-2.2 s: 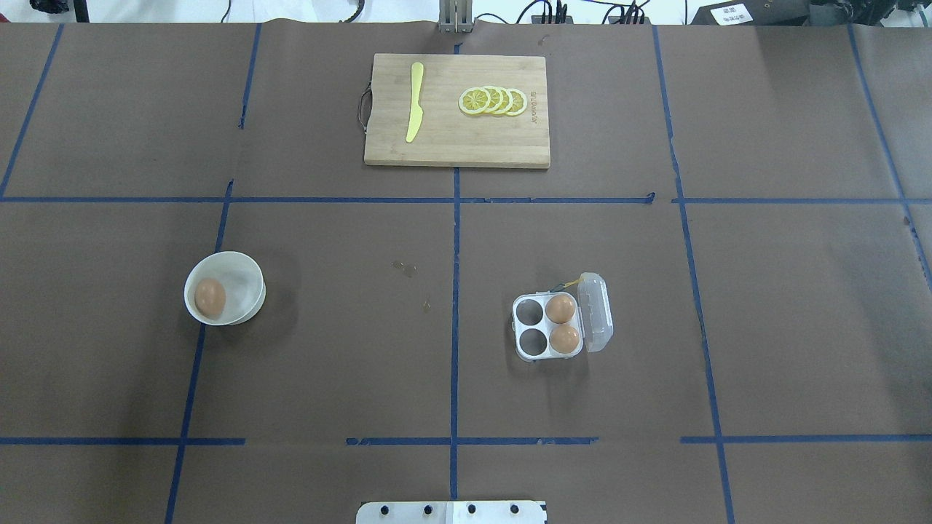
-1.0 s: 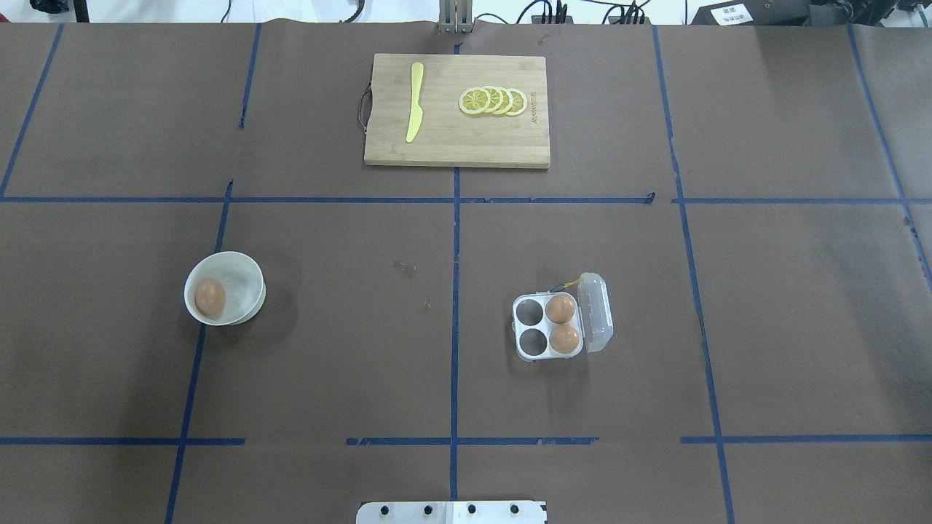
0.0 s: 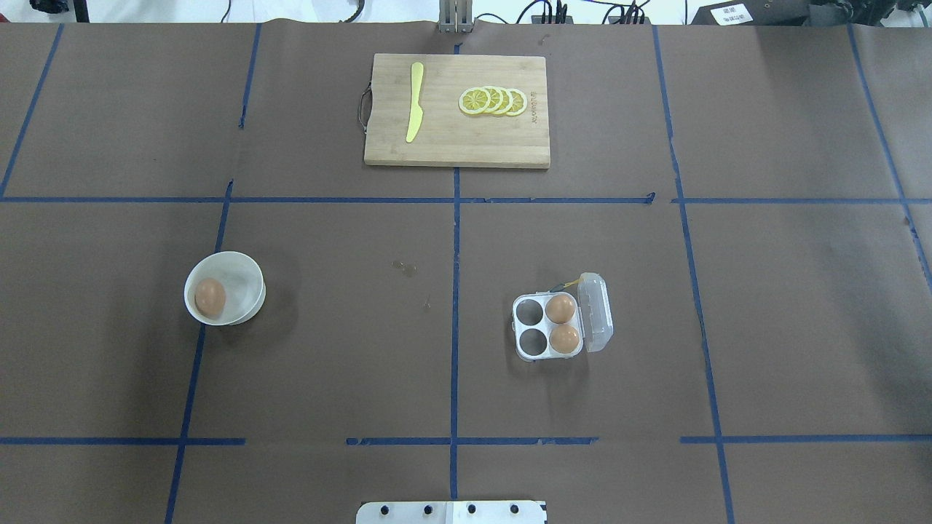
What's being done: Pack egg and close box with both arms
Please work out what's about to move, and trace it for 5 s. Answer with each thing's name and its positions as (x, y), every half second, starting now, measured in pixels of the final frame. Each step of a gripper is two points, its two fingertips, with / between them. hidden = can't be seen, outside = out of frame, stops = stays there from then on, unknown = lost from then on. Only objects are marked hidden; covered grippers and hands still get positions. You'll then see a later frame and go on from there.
robot's left gripper: outside outside outside/(26, 180) (97, 233)/(147, 235) (156, 256)/(207, 253) (183, 269)/(233, 266) (192, 285)/(240, 283) (194, 290)/(242, 288) (202, 289)/(249, 288) (204, 291)/(247, 290) (207, 294)/(248, 294)

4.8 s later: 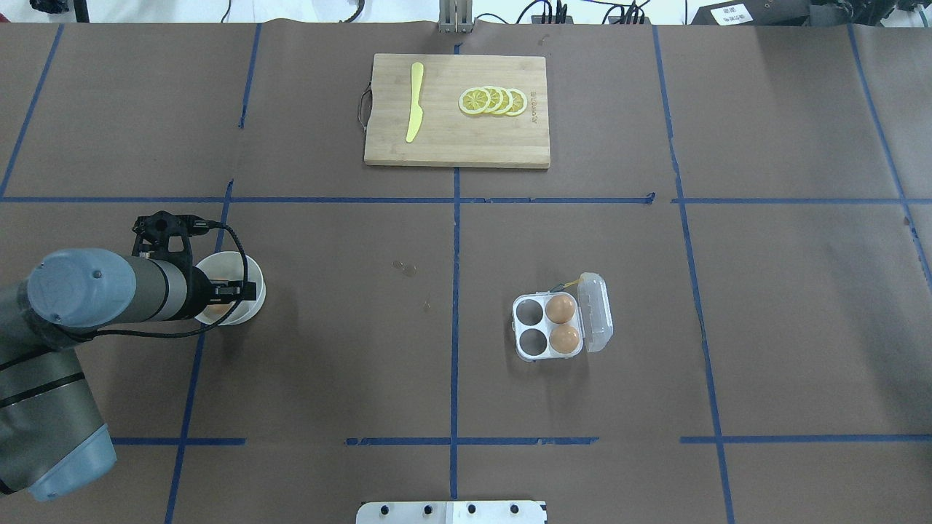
brown egg: (213, 298) (219, 297) (220, 290) (218, 256) (302, 207) (388, 219) (475, 241) (517, 285) (535, 307) (545, 317) (547, 322)
robot's left gripper: (205, 294)/(248, 293) (209, 295)/(247, 294) (215, 291)/(242, 291) (212, 255)/(240, 258) (287, 209)/(314, 215) (387, 197)/(411, 207) (469, 234)/(491, 253) (512, 275)/(531, 300) (528, 299)/(544, 325) (539, 306)/(554, 332) (541, 311)/(556, 337)

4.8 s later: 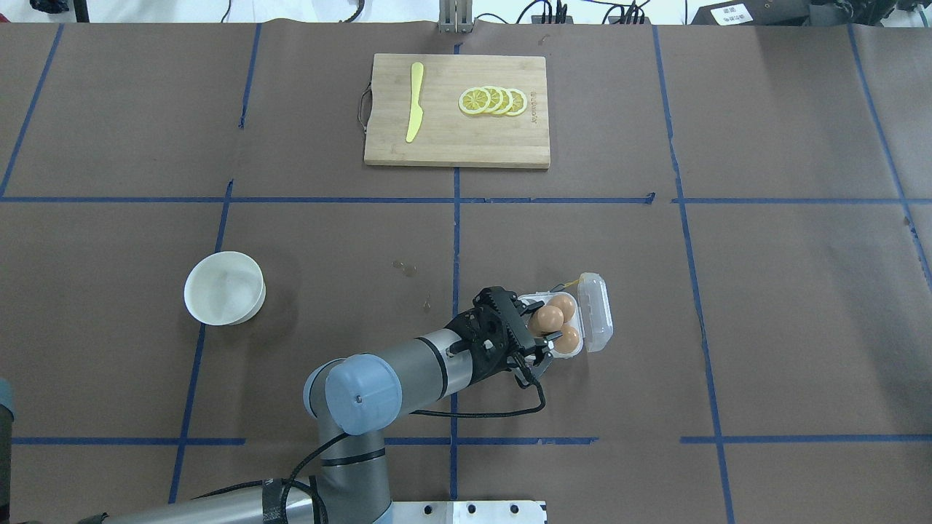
brown egg: (546, 320) (549, 326) (541, 334) (534, 341) stops
robot's left gripper: (541, 309)/(556, 335) (542, 314)/(556, 341) (543, 319)/(557, 345) (542, 317)/(558, 349) (542, 314)/(560, 349) (535, 305)/(568, 355) (496, 276)/(531, 322) (439, 231)/(483, 271) (316, 148)/(366, 181) (213, 117)/(266, 146) (81, 128)/(138, 147)

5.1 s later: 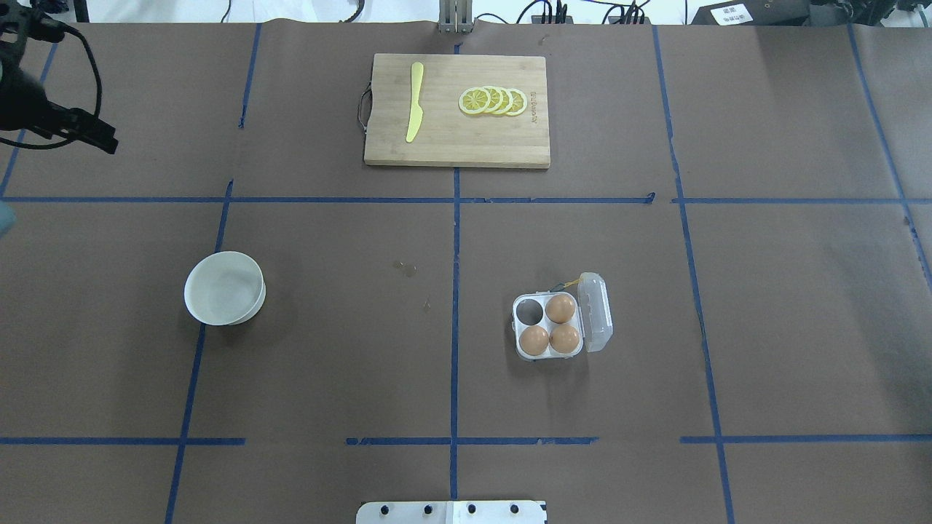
robot's left gripper: (53, 133)/(112, 147) outside outside outside outside outside outside outside outside stops
robot's right gripper: outside outside outside outside outside (794, 240)/(847, 242) (651, 281)/(707, 285) (542, 285)/(599, 294) (525, 276)/(583, 288) (573, 267)/(633, 271) (695, 228)/(754, 221)

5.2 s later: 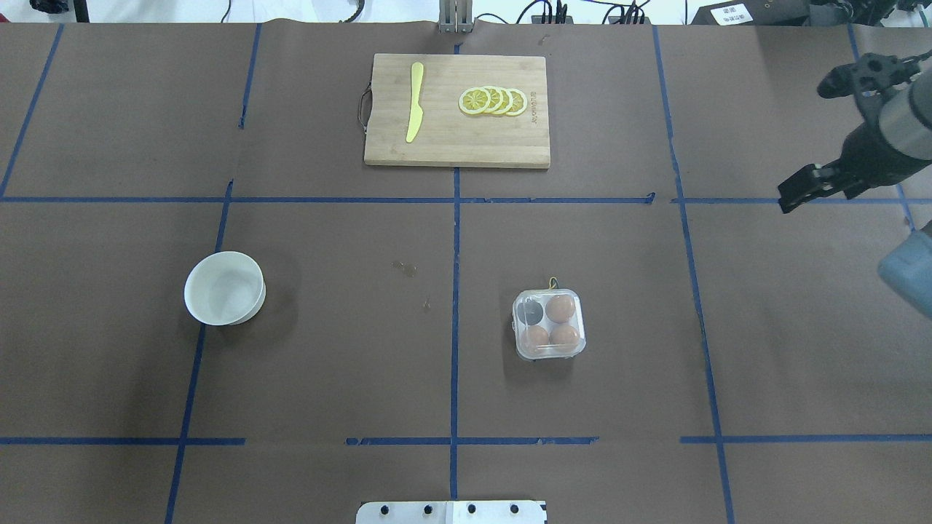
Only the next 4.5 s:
robot's right gripper: (781, 213)/(839, 200) outside outside outside outside outside outside outside outside outside

